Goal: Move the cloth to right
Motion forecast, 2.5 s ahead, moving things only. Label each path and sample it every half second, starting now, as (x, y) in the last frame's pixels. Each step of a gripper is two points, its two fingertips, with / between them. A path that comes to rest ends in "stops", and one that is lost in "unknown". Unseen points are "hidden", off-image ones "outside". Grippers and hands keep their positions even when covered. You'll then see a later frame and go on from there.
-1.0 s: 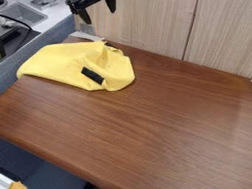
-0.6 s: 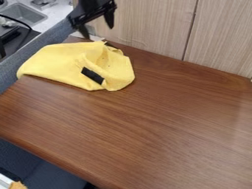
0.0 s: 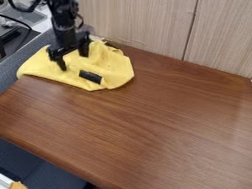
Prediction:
yellow cloth with black tape: (80, 65) (85, 66) (109, 71) (134, 76) (149, 84) (163, 93)
black robot gripper: (64, 71)/(85, 56) (69, 74)/(89, 59) (92, 79)/(115, 64) (116, 84)/(141, 69) (129, 84)/(156, 72) (139, 82)/(168, 75)

